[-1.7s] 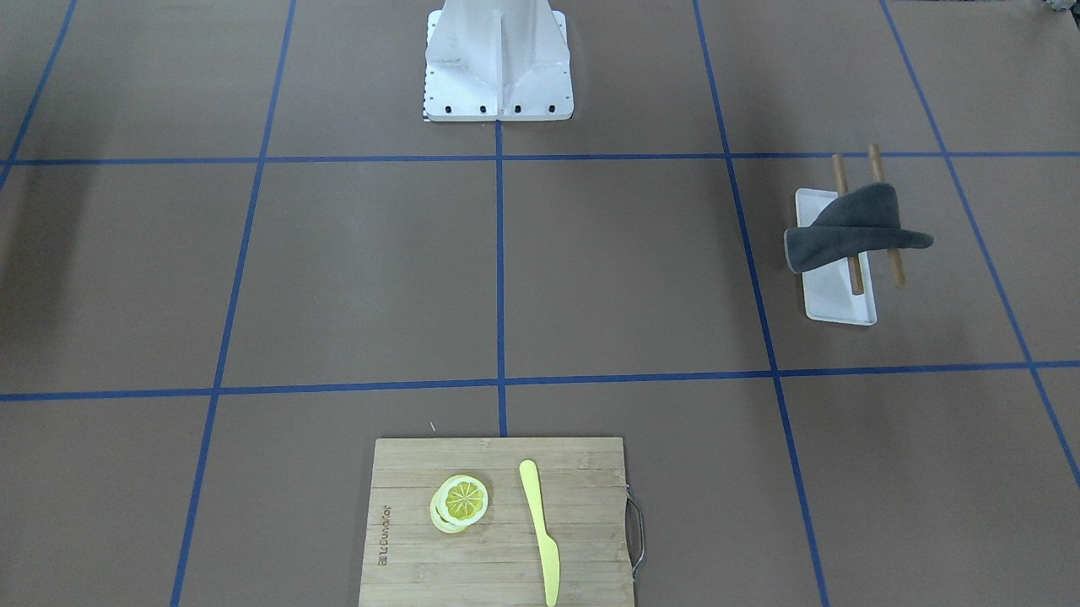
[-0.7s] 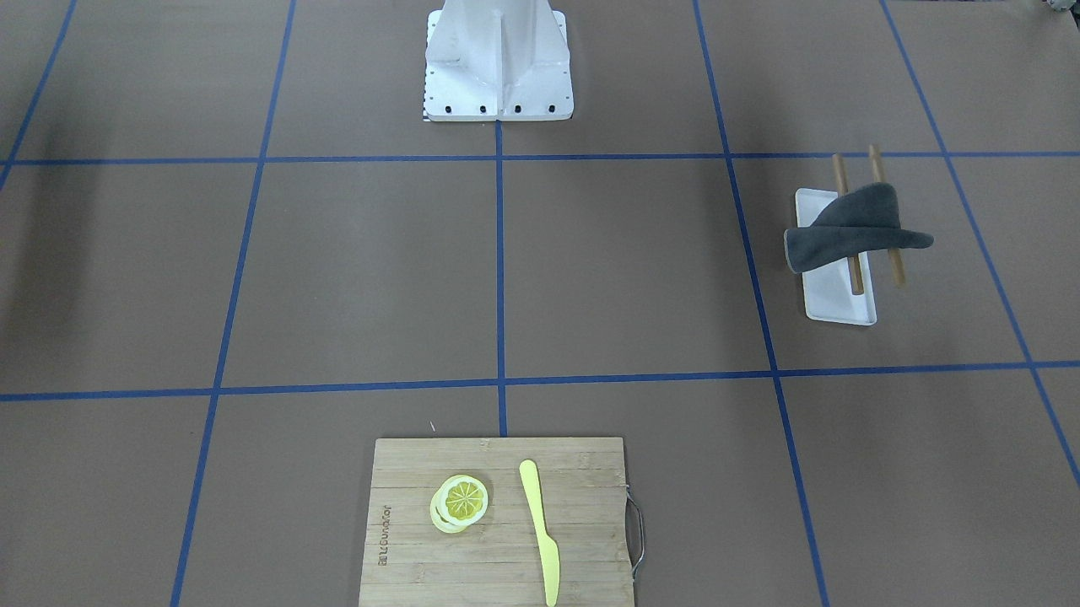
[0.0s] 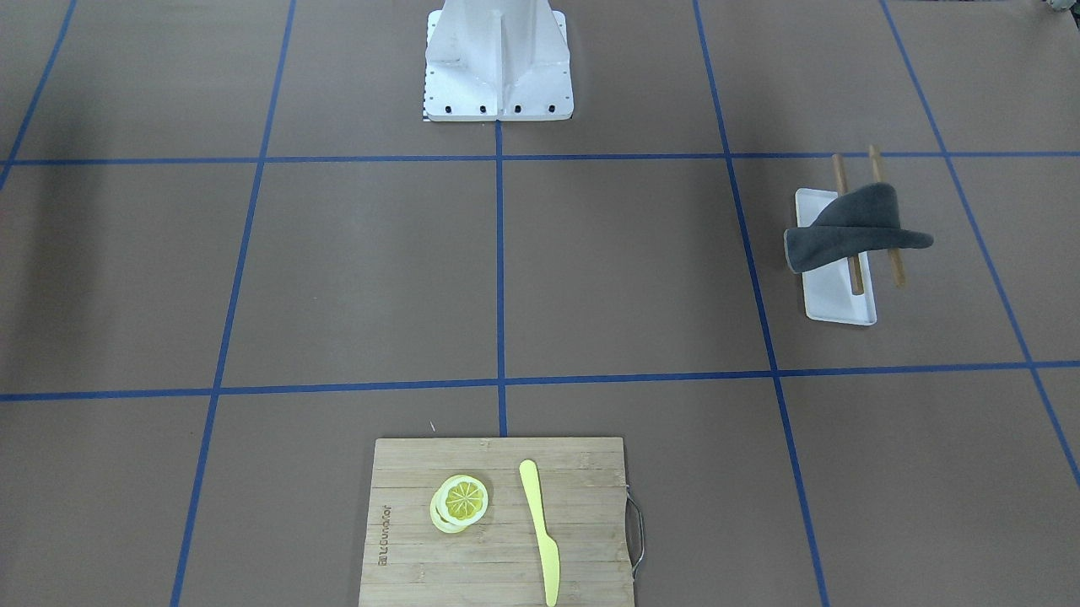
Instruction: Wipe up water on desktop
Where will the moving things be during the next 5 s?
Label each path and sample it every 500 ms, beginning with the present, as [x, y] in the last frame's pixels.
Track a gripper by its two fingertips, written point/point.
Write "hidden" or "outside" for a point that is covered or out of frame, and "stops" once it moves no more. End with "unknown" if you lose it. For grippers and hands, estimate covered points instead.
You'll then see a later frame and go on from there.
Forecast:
robot's left gripper: outside outside outside outside/[1037, 198] [980, 239]/[925, 215] [936, 259]/[894, 238] [924, 257]/[885, 236] [916, 254]/[889, 240] [913, 252]/[887, 238] [911, 243]/[887, 229] [904, 239]/[884, 227]

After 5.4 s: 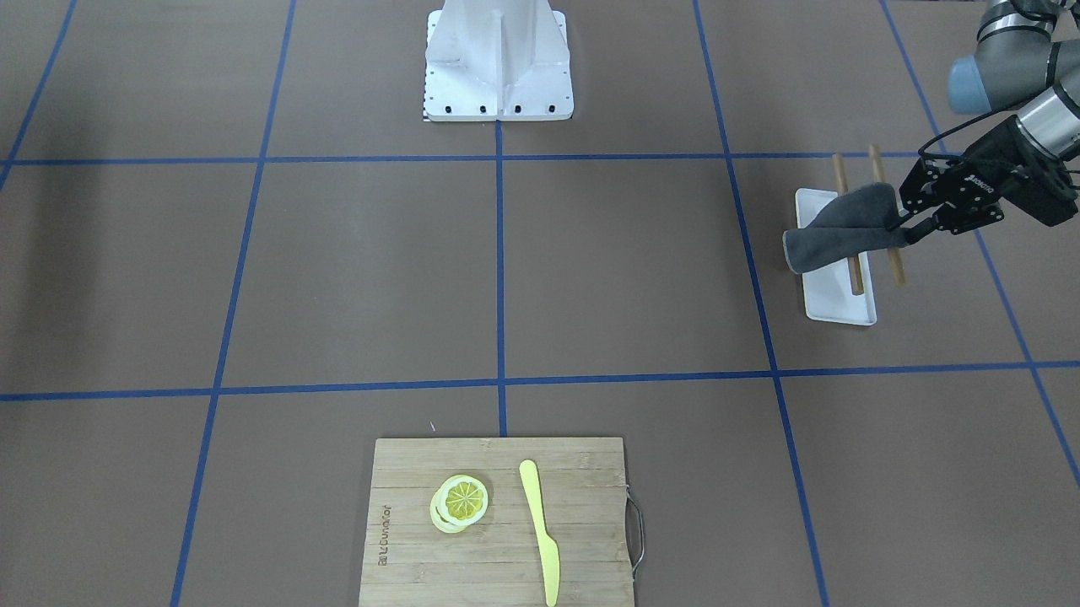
grey cloth with pink underside: [849, 228] [850, 228] [850, 228] [848, 231] [816, 240] [751, 241] [669, 235] [589, 228] [547, 210] [504, 192] [462, 173]
robot's left gripper: [905, 241]/[884, 229] [906, 242]/[886, 231] [897, 237]/[895, 236] [894, 233]/[893, 233] [866, 232]/[865, 232] [814, 231]/[814, 230] [732, 217]/[731, 217] [629, 213]/[628, 213] [563, 202]/[563, 202] [506, 166]/[506, 166] [489, 151]/[488, 151]
robot's right gripper: outside outside outside outside outside outside [46, 240]/outside [243, 228]/[171, 281] [389, 210]/[333, 256] [446, 188]/[397, 230] [462, 183]/[414, 223]

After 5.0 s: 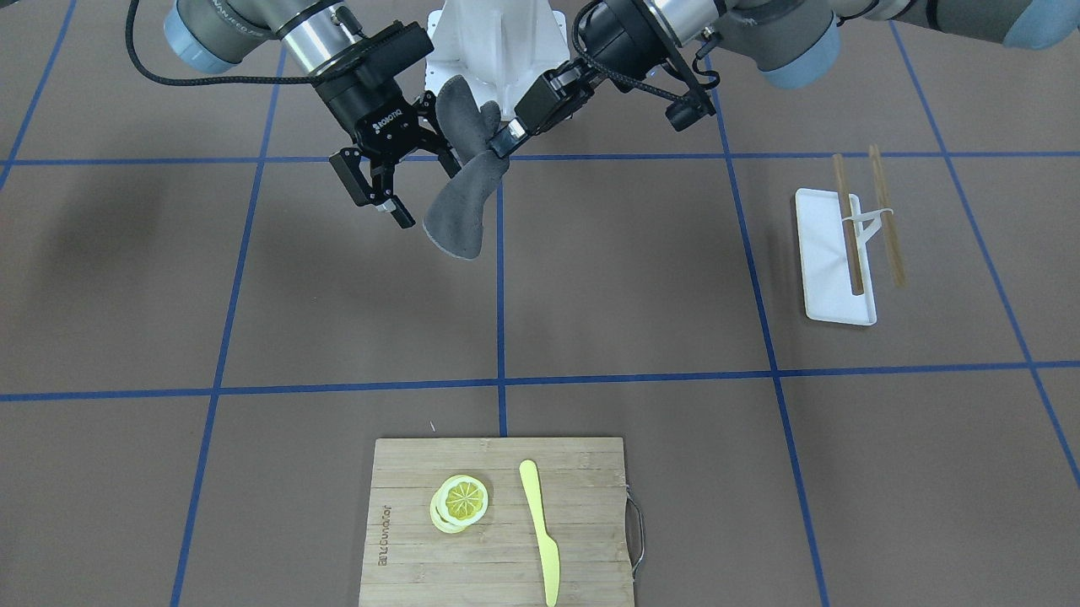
grey cloth with pink underside: [462, 174] [459, 153] [457, 140] [455, 141] [436, 165] [390, 223] [344, 282] [297, 318] [247, 309] [197, 301] [157, 286]
robot's left gripper: [489, 151]/[488, 151] [485, 131]/[484, 131] [483, 114]/[482, 114] [483, 114]/[482, 114] [501, 123]/[497, 121] [598, 168]/[562, 152] [746, 236]/[695, 213] [937, 256]/[869, 234] outside/[1019, 220] outside outside
robot's right gripper: [462, 182]/[414, 223] [457, 197]/[423, 224] [452, 203]/[424, 225] [434, 218]/[432, 219] [424, 224]/[423, 225] [383, 250]/[381, 251] [302, 295]/[299, 296] [247, 312]/[244, 313] [211, 307]/[209, 308] [156, 284]/[154, 284] [95, 256]/[93, 256]

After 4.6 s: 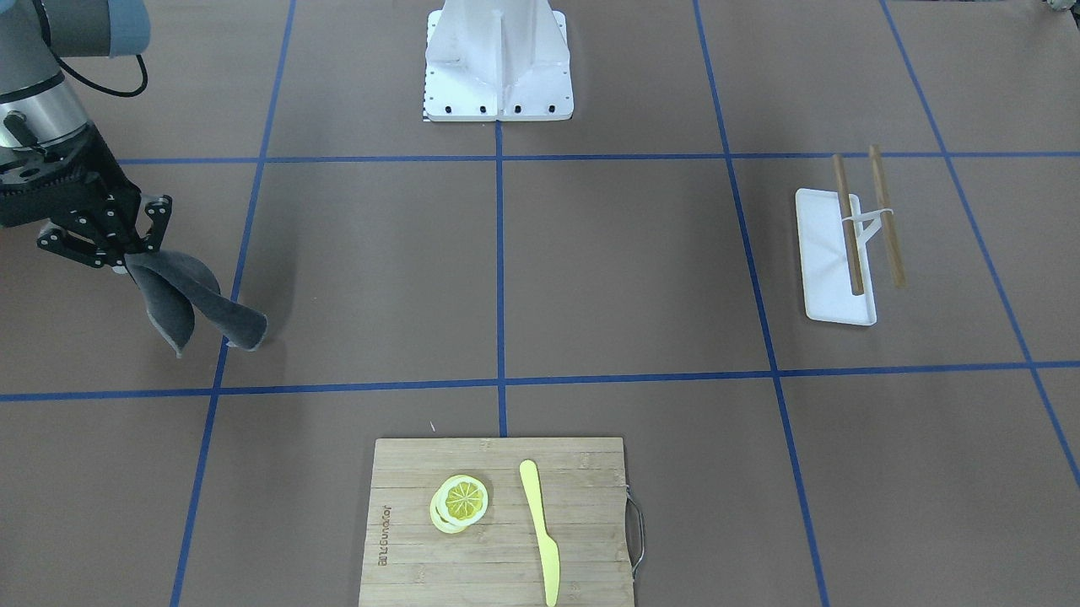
grey cloth with pink underside: [189, 300] [151, 284] [150, 279] [221, 296] [278, 310] [231, 294] [183, 277] [128, 263] [103, 253] [220, 239] [337, 225]
robot's right gripper: [146, 278]/[144, 279] [85, 252]/[82, 253] [38, 265]/[35, 265] [169, 318]/[167, 318] [351, 287]/[349, 288] [365, 267]/[363, 268] [201, 250]/[200, 250] [27, 223]/[24, 224] [13, 229]/[11, 229] [209, 239]/[207, 239] [379, 199]/[377, 199]

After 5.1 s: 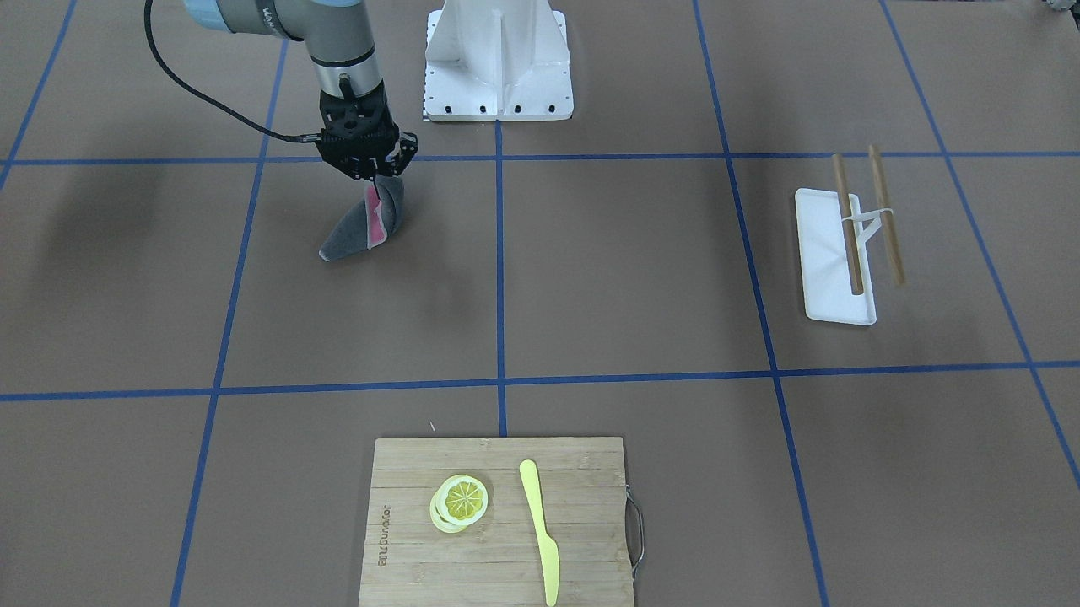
grey cloth with pink underside: [368, 221] [339, 215] [226, 220] [148, 225] [218, 223] [288, 221] [386, 204] [372, 209] [282, 230] [162, 233] [76, 234]
robot's right gripper: [386, 195]/[384, 195] [316, 202]/[314, 203] [161, 200]/[159, 200] [28, 186]/[26, 186] [88, 204]/[86, 204] [289, 200]/[287, 200] [415, 169]/[413, 170] [377, 180]/[375, 180] [255, 192]/[252, 193] [99, 198]/[96, 198] outside

